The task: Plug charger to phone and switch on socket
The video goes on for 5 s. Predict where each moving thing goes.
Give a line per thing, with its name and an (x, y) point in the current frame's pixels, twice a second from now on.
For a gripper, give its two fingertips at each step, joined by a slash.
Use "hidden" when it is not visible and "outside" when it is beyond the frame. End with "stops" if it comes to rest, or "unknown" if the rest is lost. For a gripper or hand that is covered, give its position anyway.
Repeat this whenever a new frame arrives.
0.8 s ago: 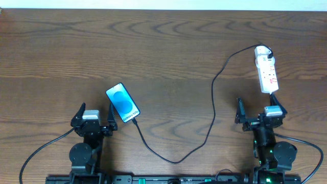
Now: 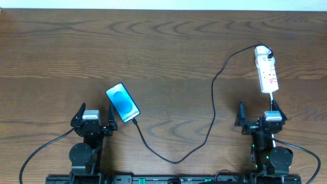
robot's right gripper: (241, 102)/(271, 101) (240, 104)/(269, 104) (240, 104)/(268, 105) (240, 103)/(268, 105) (240, 103)/(268, 105) (234, 105)/(263, 104) stops

